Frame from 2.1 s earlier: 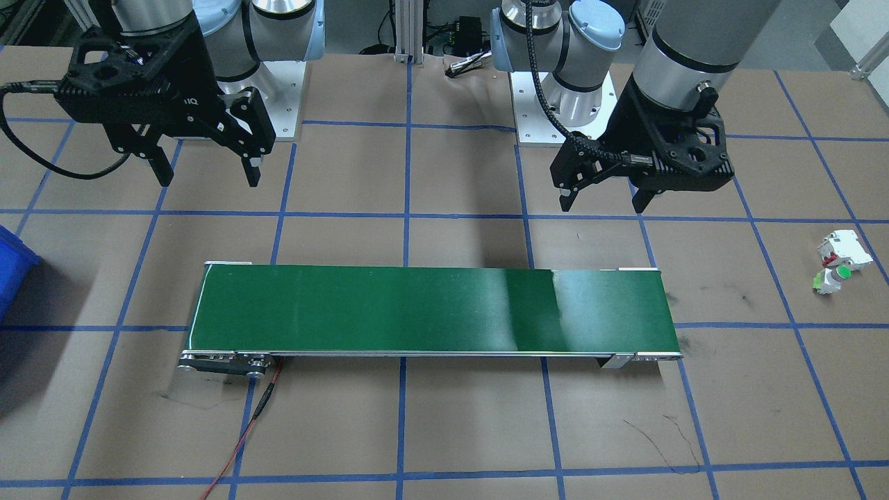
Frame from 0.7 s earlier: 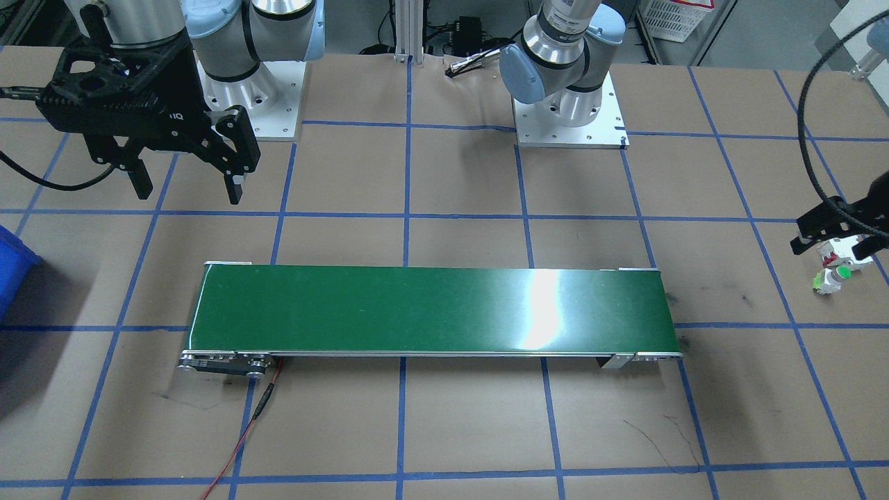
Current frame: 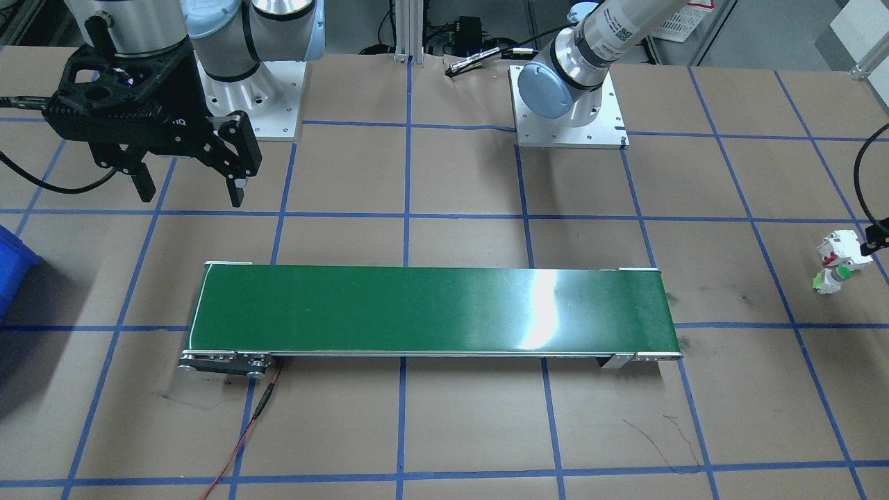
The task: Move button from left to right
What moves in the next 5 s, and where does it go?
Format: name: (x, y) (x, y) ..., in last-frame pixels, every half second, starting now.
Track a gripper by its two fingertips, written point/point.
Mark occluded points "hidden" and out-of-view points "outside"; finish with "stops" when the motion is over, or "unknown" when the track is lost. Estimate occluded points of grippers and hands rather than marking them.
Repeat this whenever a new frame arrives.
green and white push button: (831, 281) (831, 281) (831, 281) (831, 281) (832, 281) (834, 281) (831, 283) (772, 291) (712, 300) (658, 307) (641, 309)
right gripper: outside (829, 262)/(879, 274) (825, 265)/(871, 280) (819, 269)/(861, 289) (820, 271)/(852, 290) (823, 272)/(845, 289) (820, 274)/(833, 290) (761, 282)/(773, 298) (701, 290)/(712, 306) (647, 297)/(658, 314) (634, 295)/(645, 314)

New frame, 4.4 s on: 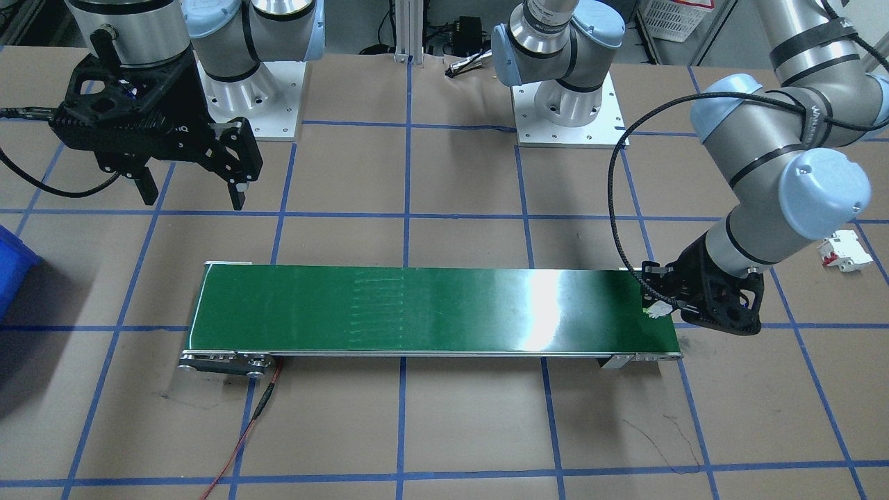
green and white push button: (660, 307) (643, 309) (627, 311) (607, 312) (578, 311) (548, 310) (508, 309) (466, 309) (424, 308) (386, 309) (348, 309)
left gripper: (150, 204)/(238, 210) (150, 204)/(238, 210) (150, 204)/(238, 210) (150, 206)/(237, 211) (149, 211)/(235, 215) (147, 216)/(234, 219) (203, 241)/(264, 237) (270, 270)/(302, 259) (331, 297)/(335, 278) (335, 303)/(340, 285) (338, 310)/(346, 291)
right gripper: (649, 297)/(660, 314) (636, 296)/(647, 314) (623, 294)/(633, 315) (619, 281)/(636, 300) (636, 238)/(677, 247) (653, 195)/(719, 194) (650, 188)/(719, 184) (644, 189)/(711, 183) stops

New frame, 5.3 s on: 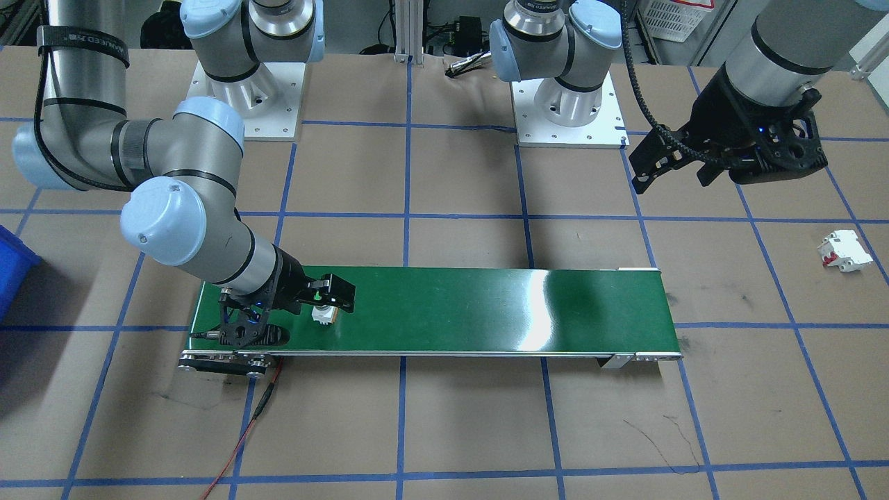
green and white push button: (325, 310) (299, 313) (274, 316) hidden hidden hidden hidden hidden hidden hidden hidden
left gripper: (340, 314)/(349, 294) (310, 320)/(320, 299) (280, 325)/(291, 304) outside outside outside outside outside outside outside outside

